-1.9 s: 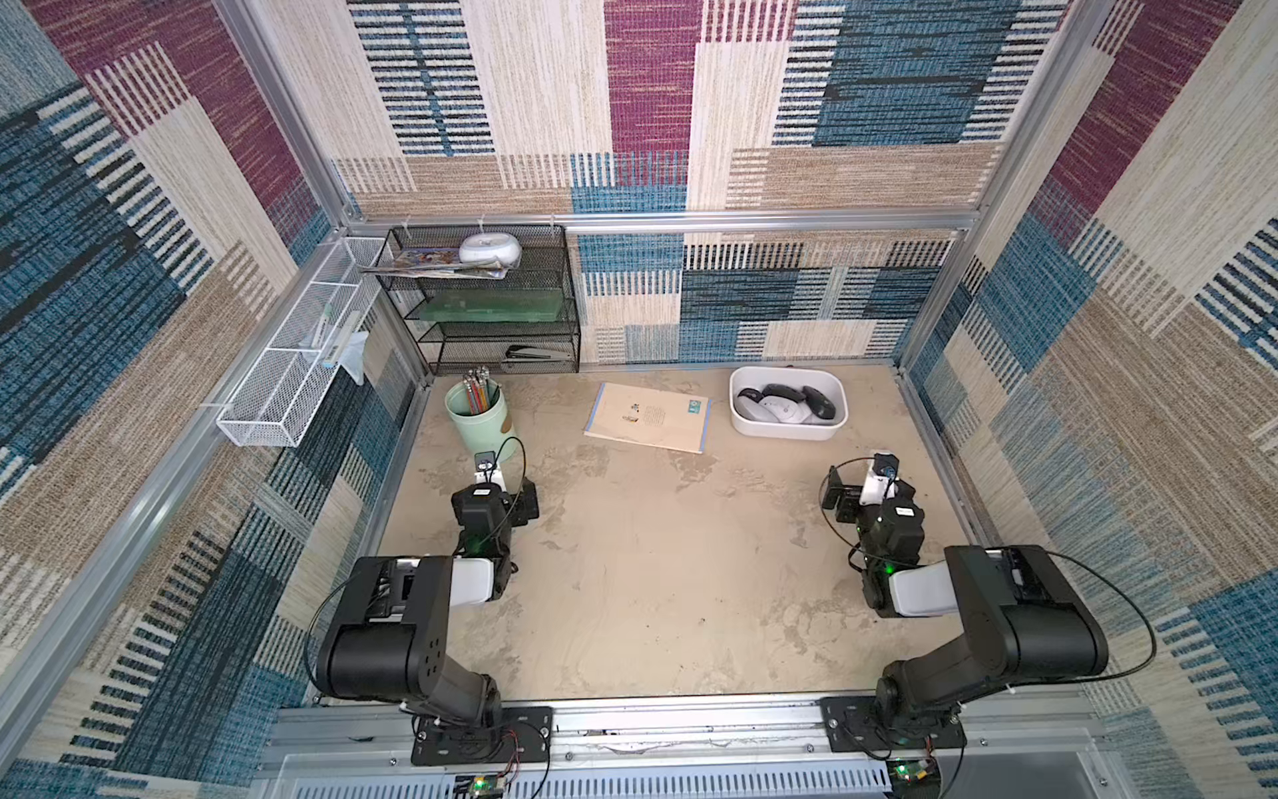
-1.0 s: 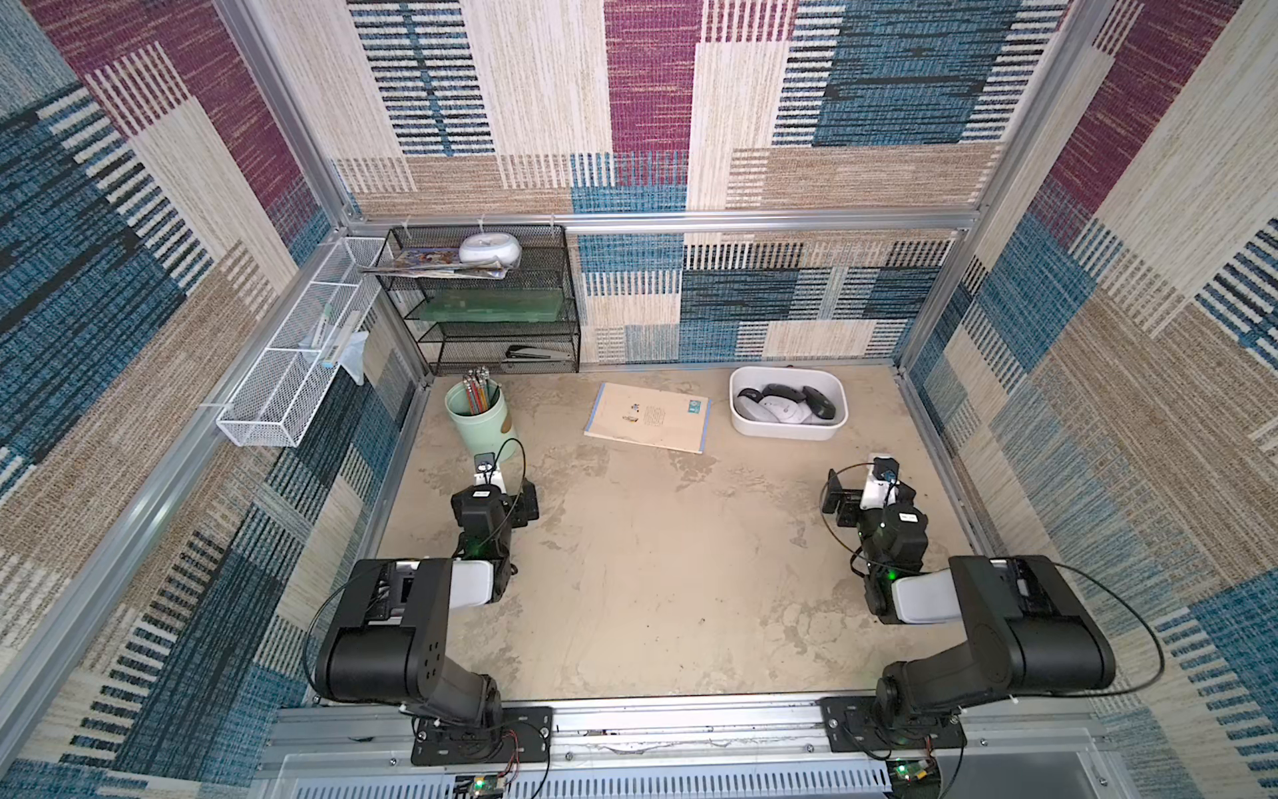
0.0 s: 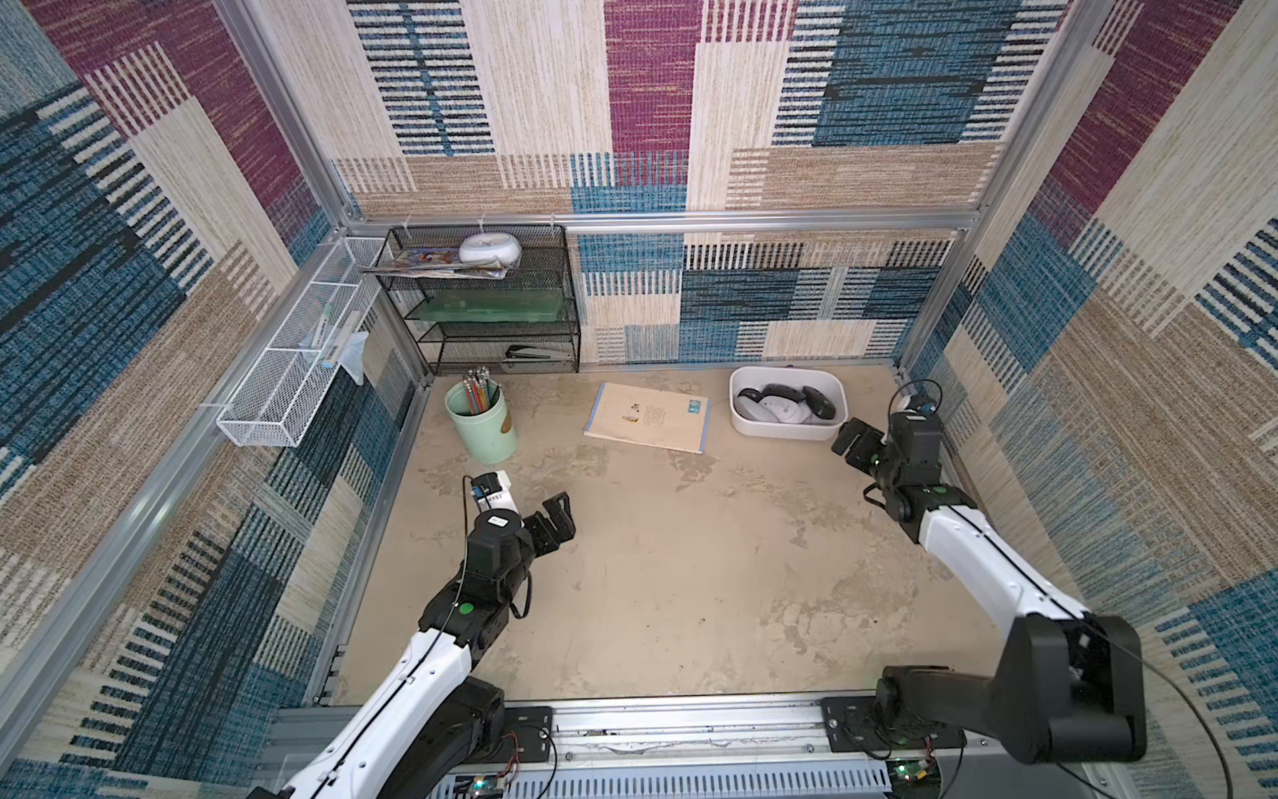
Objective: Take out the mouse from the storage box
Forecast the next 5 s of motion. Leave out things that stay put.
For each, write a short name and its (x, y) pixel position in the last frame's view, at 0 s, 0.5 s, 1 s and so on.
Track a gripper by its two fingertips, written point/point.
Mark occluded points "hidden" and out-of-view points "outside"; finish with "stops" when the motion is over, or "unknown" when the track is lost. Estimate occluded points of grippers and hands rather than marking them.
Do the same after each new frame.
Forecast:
white storage box: (787, 401) (787, 401) (788, 408) (791, 419) (777, 461) (733, 497) (703, 512) (695, 515) (688, 515) (675, 514) (675, 515)
grey mouse: (757, 411) (757, 411) (758, 419) (759, 429) (745, 479) (701, 523) (672, 542) (667, 545) (655, 542) (637, 536) (637, 537)
pale lilac mouse: (785, 409) (785, 409) (785, 416) (787, 427) (773, 472) (728, 511) (697, 528) (689, 531) (680, 531) (667, 529) (669, 529)
white mouse: (799, 413) (799, 413) (800, 419) (803, 429) (789, 473) (745, 509) (715, 524) (707, 527) (698, 528) (687, 531) (687, 531)
black mouse: (817, 401) (817, 401) (818, 406) (821, 415) (809, 454) (765, 485) (736, 499) (729, 503) (723, 507) stops
dark grey mouse: (783, 394) (783, 394) (784, 399) (785, 409) (771, 450) (726, 485) (695, 500) (687, 503) (683, 503) stops
small black mouse: (751, 400) (751, 400) (751, 406) (751, 417) (734, 464) (688, 503) (656, 520) (647, 523) (641, 517) (631, 510) (631, 513)
robot's left gripper: (520, 514)/(566, 496) (536, 517)/(582, 505) (537, 516)/(583, 505) (537, 518)/(584, 507) (538, 517)/(585, 506) (544, 519)/(590, 507) (570, 527)/(612, 514) (618, 534)/(654, 525) (627, 520)/(657, 508) (614, 511)/(644, 498) (547, 524)/(587, 507)
robot's right gripper: (845, 426)/(890, 450) (832, 411)/(862, 428) (834, 420)/(849, 429) (846, 434)/(850, 436) (843, 477)/(847, 480) (795, 510)/(799, 513) (750, 498)/(775, 515) (727, 488)/(758, 497) (720, 500)/(749, 508) (711, 507)/(741, 514) (696, 509)/(729, 507)

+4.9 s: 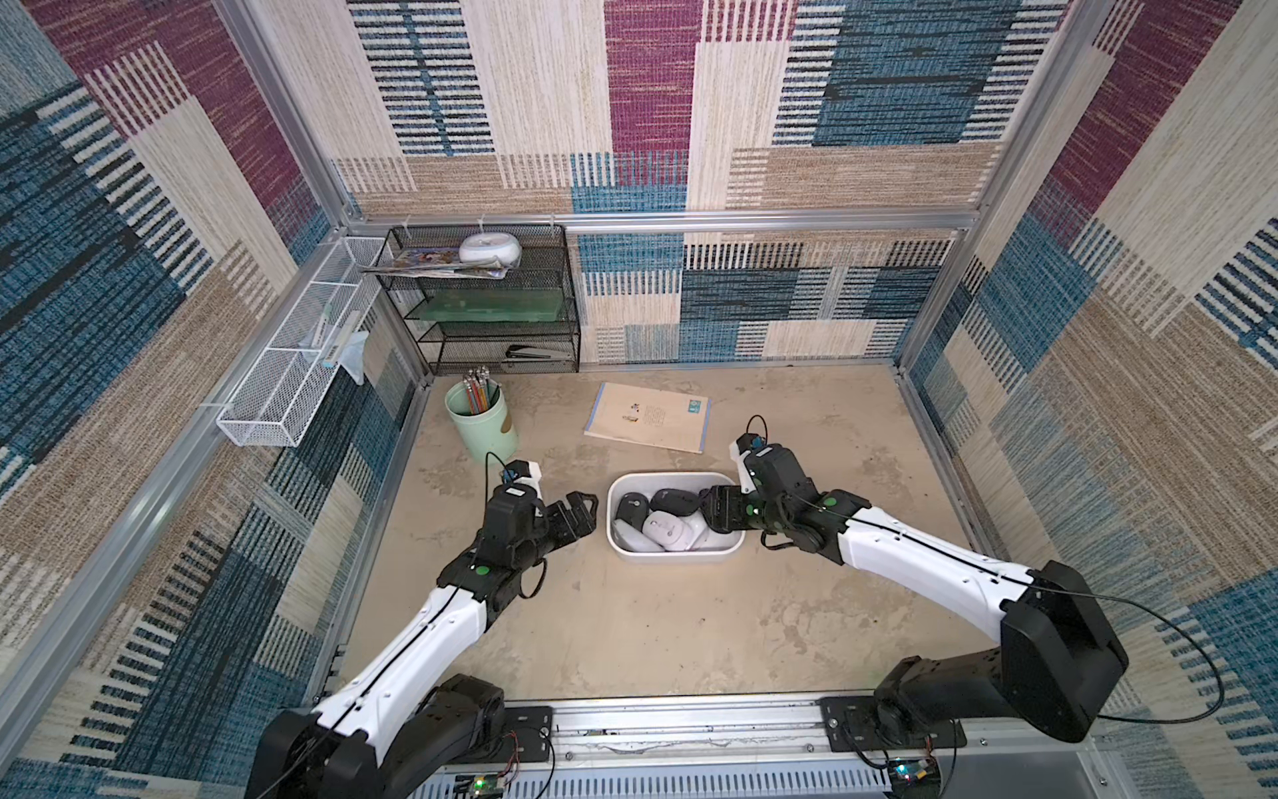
grey mouse: (637, 537) (637, 537) (637, 537) (637, 537) (637, 535) (660, 520) (729, 513) (768, 535) (771, 549) stops
robot's left gripper: (557, 517)/(596, 499) (525, 532)/(570, 517) (522, 531)/(568, 516) (522, 531)/(568, 517) (521, 532)/(568, 517) (522, 532)/(568, 517) (527, 533)/(573, 518) (539, 533)/(583, 518) (544, 534)/(587, 519) (578, 527)/(622, 512) (635, 524)/(684, 511)
robot's right gripper: (701, 503)/(733, 503) (631, 532)/(661, 515) (620, 542)/(645, 523) (623, 544)/(645, 526) (627, 534)/(642, 524) (650, 508)/(667, 502) (721, 483)/(738, 485) (768, 513)/(782, 520) (758, 527)/(770, 535) (765, 523)/(799, 540) (779, 526)/(821, 536)

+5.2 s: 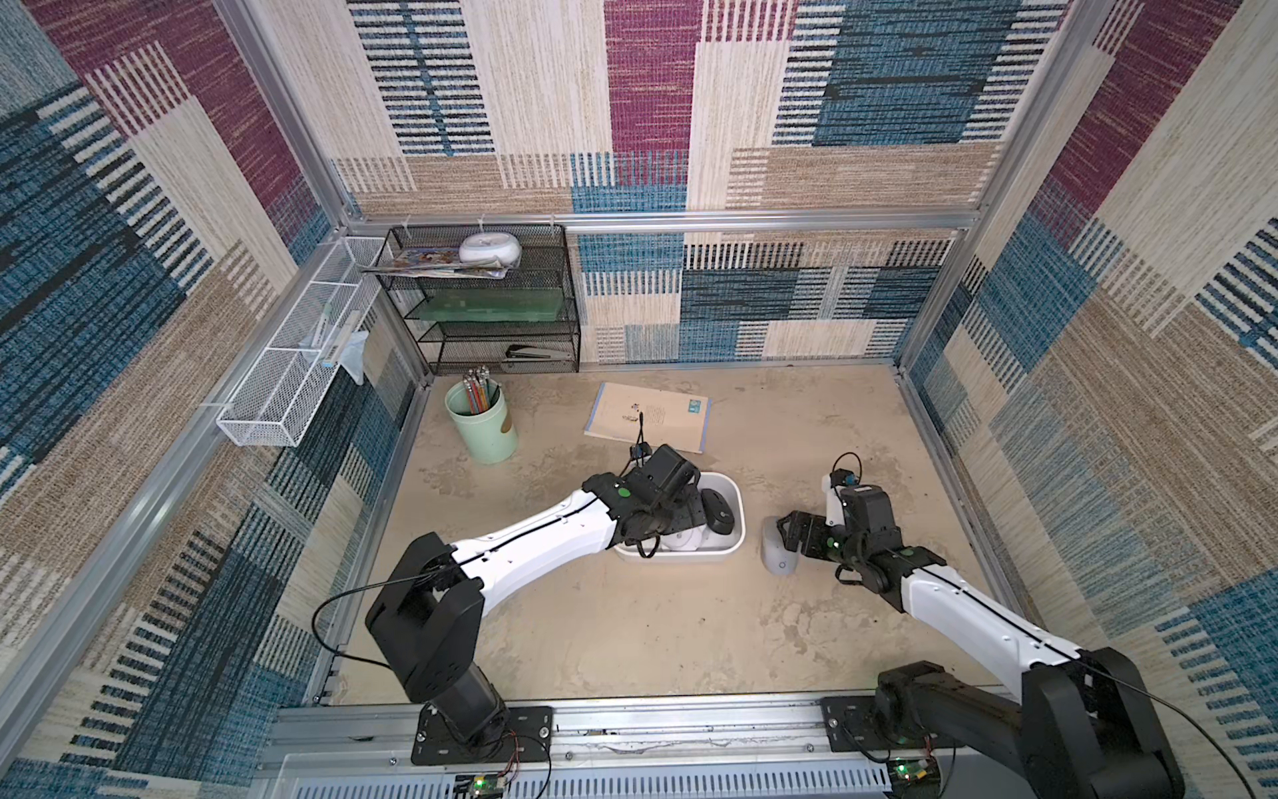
pale lilac mouse: (673, 531) (673, 531) hidden hidden hidden hidden hidden (669, 513) (614, 509) (571, 521) (572, 521)
robot's left gripper: (649, 524)/(697, 509) (652, 541)/(698, 525) (663, 540)/(702, 525) (670, 533)/(703, 521) (670, 526)/(705, 515) (672, 533)/(709, 525) (676, 531)/(706, 523) (656, 505)/(687, 495) (567, 501)/(596, 487) (559, 522)/(586, 508) (554, 527)/(590, 507)

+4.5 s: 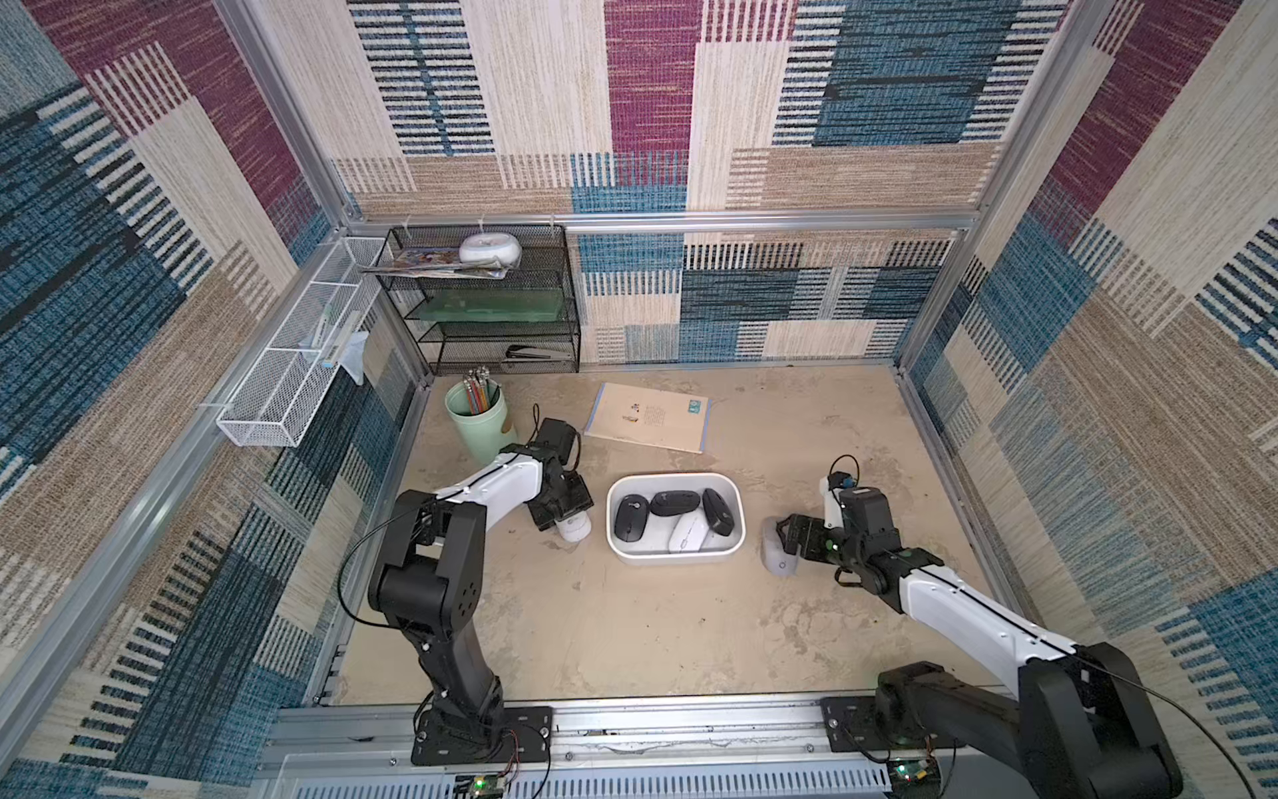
black mouse: (717, 511) (717, 511) (717, 511) (717, 511) (717, 511) (716, 512) (712, 515) (706, 512) (693, 517) (655, 576) (649, 606)
robot's left gripper: (558, 521)/(586, 507) (556, 525)/(592, 505) (524, 548)/(566, 526) (523, 545)/(565, 529) (522, 542)/(565, 526) (522, 542)/(565, 526) (522, 541)/(565, 526) (522, 541)/(565, 525) (520, 537)/(564, 522) (497, 541)/(542, 522) (491, 546)/(537, 524)
robot's right gripper: (778, 527)/(818, 535) (777, 524)/(817, 532) (720, 510)/(762, 506) (691, 516)/(725, 506) (700, 519)/(725, 511) (707, 516)/(726, 510) (706, 519)/(731, 512) (705, 521)/(721, 516) (696, 513)/(713, 507) (652, 568)/(668, 556) (654, 597)/(668, 584)

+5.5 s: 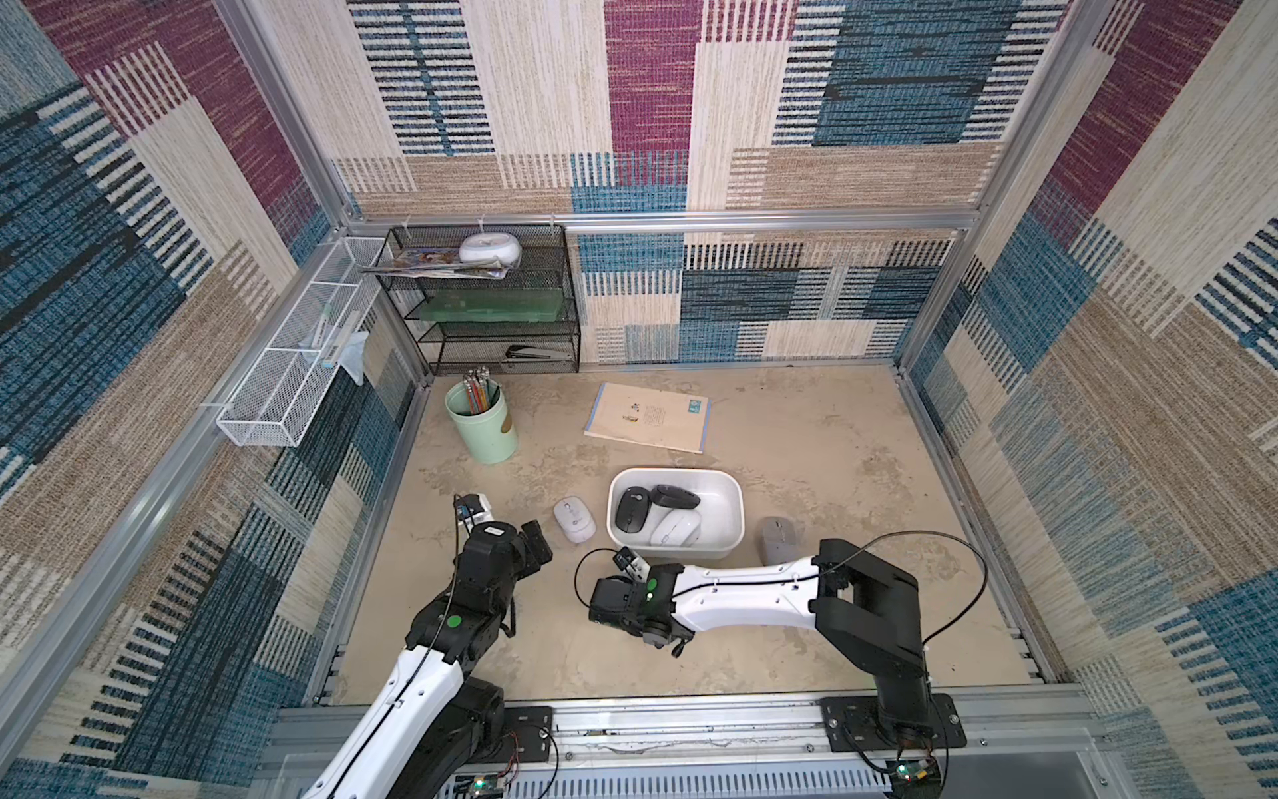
dark grey mouse: (675, 495) (675, 495) (675, 495) (675, 495) (675, 495) (678, 495) (685, 497) (699, 505) (715, 507) (721, 509) (709, 497)
robot's left gripper: (490, 545)/(536, 524) (489, 545)/(535, 523) (505, 544)/(551, 525) (574, 519)/(620, 509) (629, 514)/(676, 507) (656, 514)/(696, 497) (668, 508)/(700, 490) (681, 501)/(705, 487) (702, 497)/(723, 486) (715, 507)/(732, 499) (706, 496)/(720, 490)
robot's right gripper: (665, 610)/(681, 594) (645, 621)/(675, 593) (642, 605)/(680, 576) (695, 537)/(737, 524) (736, 517)/(779, 511) (751, 529)/(793, 524) stops

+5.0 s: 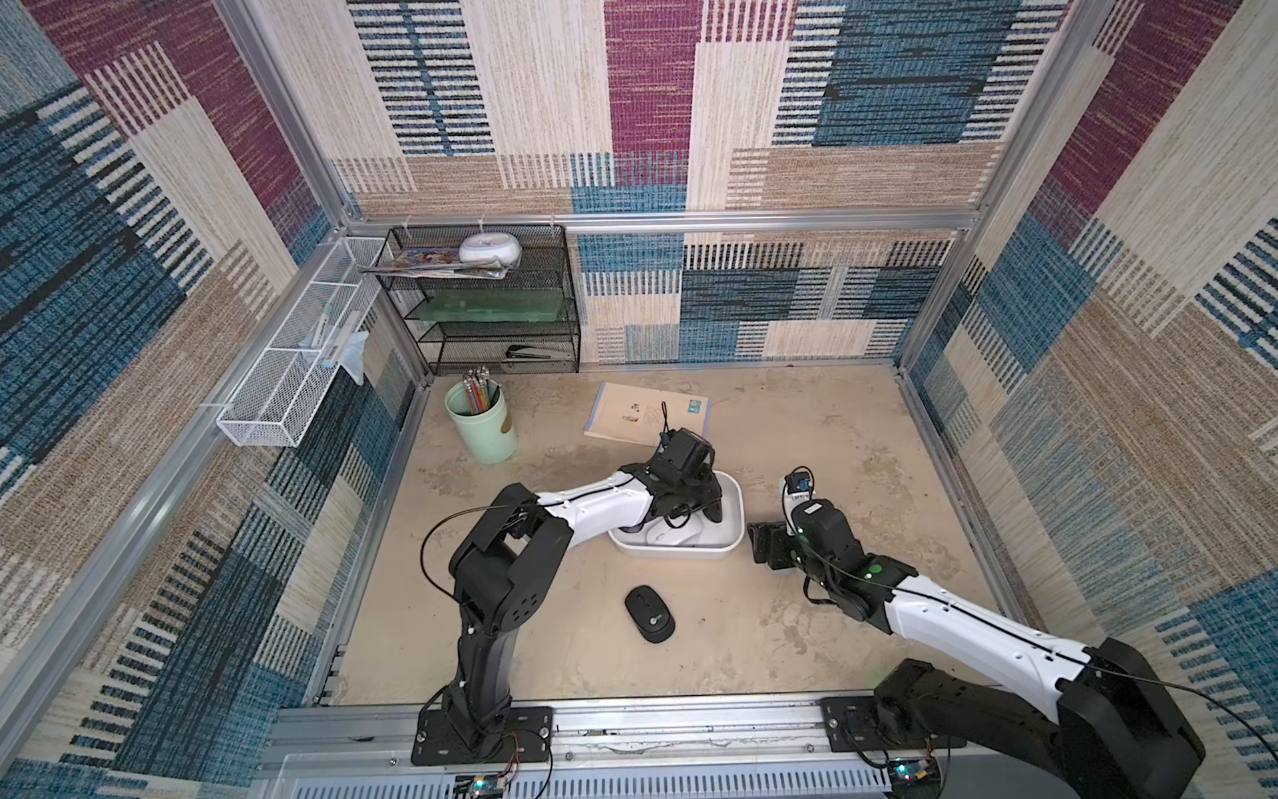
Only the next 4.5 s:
dark grey mouse: (709, 497) (665, 496) (624, 540) (583, 583) (586, 587) (578, 589) stops
robot's left gripper: (706, 496)/(720, 490) (657, 487)/(670, 479) (592, 542)/(604, 533) (582, 583)/(593, 573) (584, 586)/(596, 575) (556, 580)/(587, 556) (532, 560)/(570, 543) stops
robot's right gripper: (750, 527)/(792, 521) (750, 527)/(792, 521) (749, 529)/(791, 523) (749, 529)/(790, 524) (749, 529)/(790, 524) (730, 511)/(771, 503) (685, 519)/(724, 504) (673, 526)/(705, 512) (676, 523)/(703, 511) (683, 512)/(711, 498)

